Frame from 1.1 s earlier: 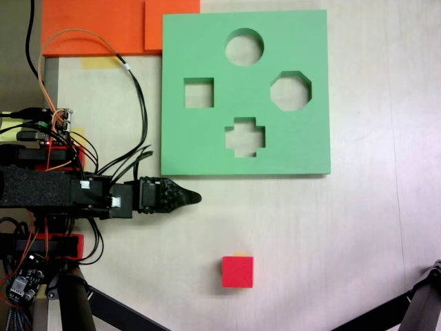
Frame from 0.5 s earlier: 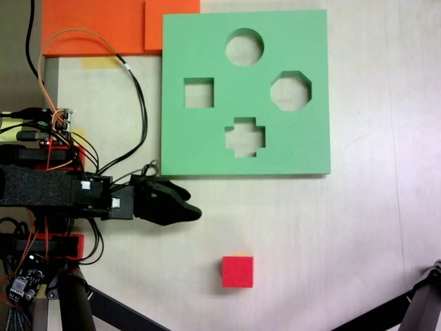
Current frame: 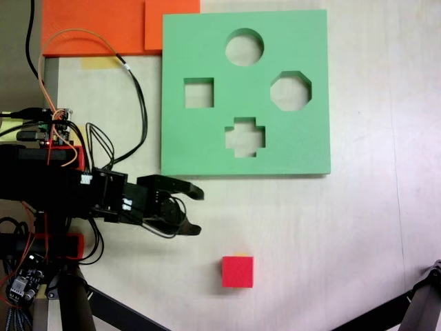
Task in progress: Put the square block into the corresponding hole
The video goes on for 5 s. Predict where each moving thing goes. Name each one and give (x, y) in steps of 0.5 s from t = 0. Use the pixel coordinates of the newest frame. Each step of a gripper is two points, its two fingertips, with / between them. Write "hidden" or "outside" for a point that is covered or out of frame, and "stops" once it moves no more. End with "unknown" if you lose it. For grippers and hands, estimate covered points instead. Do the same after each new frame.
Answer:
red square block: (238, 271) (238, 271) (238, 271) (238, 271) (241, 266) (205, 243) (193, 160) (193, 98) (197, 88) stops
gripper: (204, 229)/(205, 208) (214, 295)/(215, 249) (229, 300)/(229, 254) (234, 304)/(234, 260) (241, 291)/(240, 262) (197, 269)/(199, 243) (186, 155)/(184, 130) (191, 121)/(190, 96) (197, 107)/(195, 83) (203, 122)/(201, 85) (204, 110)/(190, 68)

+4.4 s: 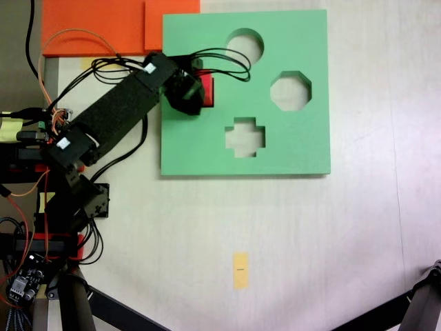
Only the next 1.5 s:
gripper: (202, 116)/(200, 87) (206, 111)/(197, 69) (226, 158)/(205, 152) (211, 195)/(193, 198)

